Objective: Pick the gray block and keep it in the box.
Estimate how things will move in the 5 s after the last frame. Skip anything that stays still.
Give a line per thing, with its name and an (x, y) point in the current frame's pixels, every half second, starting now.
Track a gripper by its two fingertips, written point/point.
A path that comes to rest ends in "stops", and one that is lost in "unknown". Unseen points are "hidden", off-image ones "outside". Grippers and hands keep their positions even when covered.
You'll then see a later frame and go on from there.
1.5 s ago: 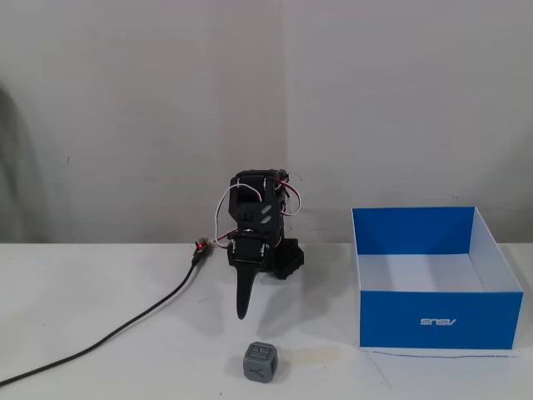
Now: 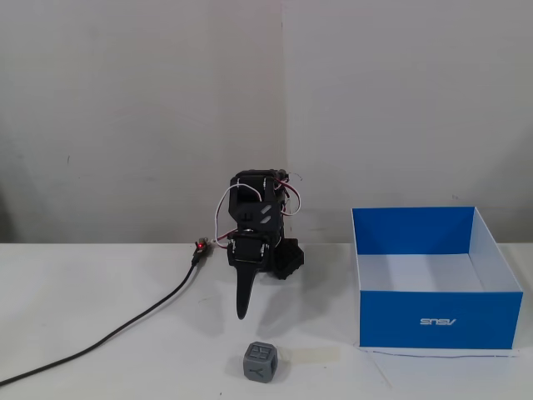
gripper: (245, 319)/(245, 319) (247, 319)/(247, 319) (247, 319)/(247, 319) (251, 305)/(251, 305) (258, 301)/(256, 302) (262, 308)/(255, 316) (265, 325)/(256, 339) (271, 343)/(259, 363) (274, 352)/(261, 373) (270, 360)/(258, 377) (269, 361)/(261, 374)

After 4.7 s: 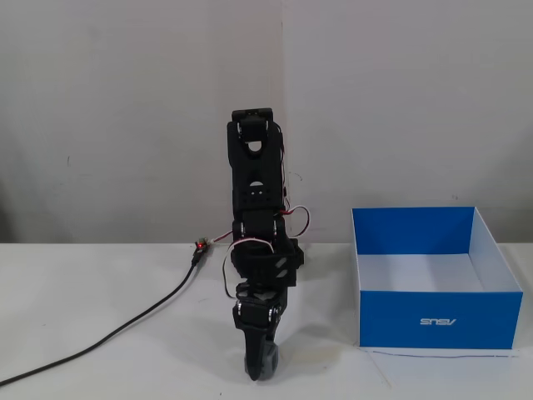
gray block: (261, 360) (260, 357) (302, 318) (363, 274) (428, 228) (427, 265) (416, 301) stops
gripper: (270, 361)/(260, 375) (268, 361)/(260, 373) (298, 331)/(296, 339) (380, 282)/(394, 285) (430, 238)/(449, 234) (433, 230)/(460, 224) (382, 241)/(383, 241) (294, 268)/(294, 268) (229, 298)/(229, 298) (237, 306)/(237, 306) (235, 314)/(235, 314)

